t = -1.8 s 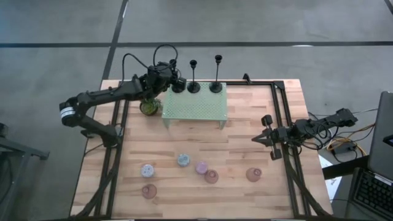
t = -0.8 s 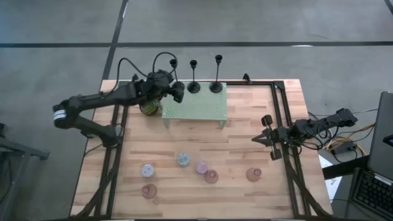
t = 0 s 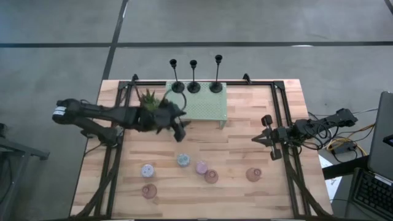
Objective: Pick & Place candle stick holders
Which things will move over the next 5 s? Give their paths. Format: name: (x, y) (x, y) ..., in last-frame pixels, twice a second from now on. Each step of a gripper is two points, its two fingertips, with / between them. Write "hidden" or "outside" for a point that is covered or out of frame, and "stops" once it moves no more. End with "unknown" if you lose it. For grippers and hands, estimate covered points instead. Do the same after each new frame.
robot's left gripper: (187, 113)/(192, 121) (200, 132)/(203, 141) (206, 138)/(210, 146) (207, 138)/(211, 146) (207, 138)/(211, 145) (207, 139)/(211, 146) (213, 147)/(217, 155) (217, 154)/(219, 162) (212, 167)/(213, 176) (206, 170)/(207, 179) (208, 172)/(210, 181)

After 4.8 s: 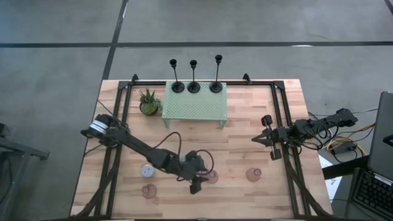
pink glass candlestick holder: (211, 176) (213, 176) (215, 176) (215, 176) (216, 175) (223, 168) (232, 140) (230, 112) (224, 99) (221, 96) (218, 95)
robot's left gripper: (207, 171)/(209, 180) (213, 171)/(214, 180) (215, 169)/(218, 180) (218, 171)/(219, 181) (220, 172)/(221, 179) (226, 163)/(228, 170) (235, 135)/(239, 142) (230, 102)/(235, 108) (222, 91)/(227, 96) (219, 88)/(224, 92) (216, 87)/(222, 90)

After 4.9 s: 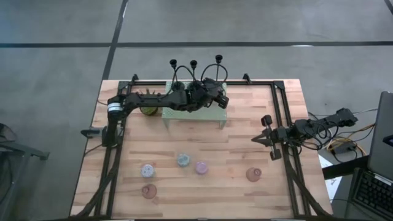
robot's left gripper: (216, 86)/(222, 90) (216, 89)/(222, 92) (214, 89)/(223, 94) (214, 87)/(223, 94) (216, 91)/(225, 99) (217, 98)/(225, 109) (217, 109)/(224, 121) (206, 119)/(214, 129) (195, 125)/(201, 135) (189, 132)/(194, 142) (188, 132)/(194, 141)

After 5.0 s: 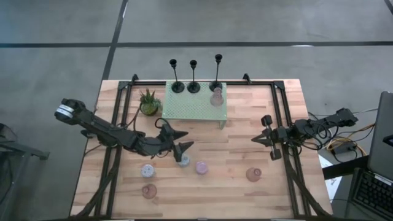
robot's left gripper: (188, 132)/(194, 141) (188, 132)/(193, 141) (188, 133)/(193, 141) (188, 136)/(193, 144) (188, 136)/(193, 144) (190, 146)/(192, 155) (174, 158)/(177, 169) (154, 181)/(157, 194) (143, 189)/(147, 201) (142, 186)/(147, 197) (143, 185)/(148, 196)

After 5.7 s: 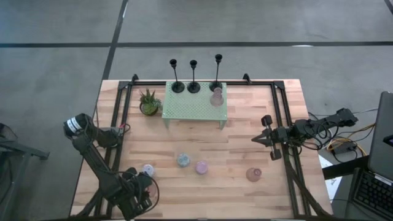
pink glass candlestick holder: (149, 192) (149, 188) (166, 171) (184, 143) (197, 114) (202, 100) (204, 98) (202, 99) (199, 99) stops
robot's left gripper: (145, 187)/(149, 194) (149, 185)/(153, 191) (167, 166)/(171, 172) (186, 139)/(190, 145) (191, 104)/(196, 109) (198, 92)/(203, 96) (199, 93)/(204, 97) (197, 93)/(203, 96) (197, 93)/(203, 97) (195, 91)/(201, 95) (195, 90)/(201, 94)

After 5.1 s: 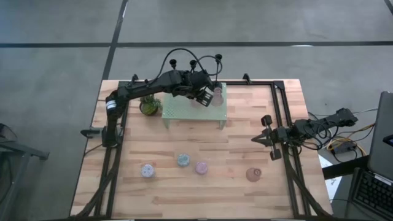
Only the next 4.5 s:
robot's left gripper: (195, 90)/(201, 94) (195, 90)/(202, 94) (193, 87)/(202, 92) (202, 92)/(210, 99) (205, 114)/(212, 122) (217, 140)/(217, 140) (201, 152)/(201, 152) (179, 143)/(179, 143) (167, 154)/(167, 155) (165, 154)/(165, 155)

